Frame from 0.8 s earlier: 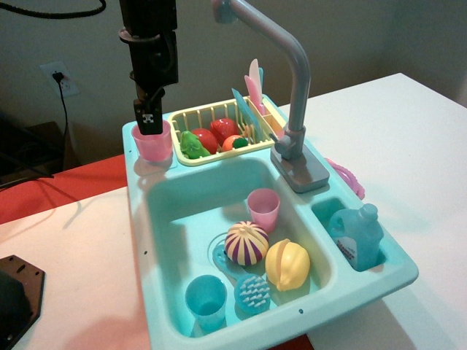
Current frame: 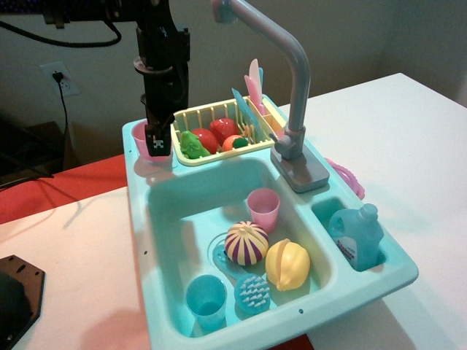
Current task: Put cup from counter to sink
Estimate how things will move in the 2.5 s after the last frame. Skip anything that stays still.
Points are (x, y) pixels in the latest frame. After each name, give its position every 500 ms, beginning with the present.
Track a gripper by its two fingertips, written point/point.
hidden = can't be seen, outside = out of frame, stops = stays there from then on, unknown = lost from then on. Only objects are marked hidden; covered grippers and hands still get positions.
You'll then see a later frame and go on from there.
pink plastic cup: (153, 141) (154, 141) (157, 144) (188, 129) (225, 147) (238, 182)
black robot gripper: (160, 155)/(155, 129) (159, 161)/(155, 136) (158, 161)/(156, 151) (190, 148)/(188, 139) (230, 173)/(227, 162) (245, 219)/(242, 206)

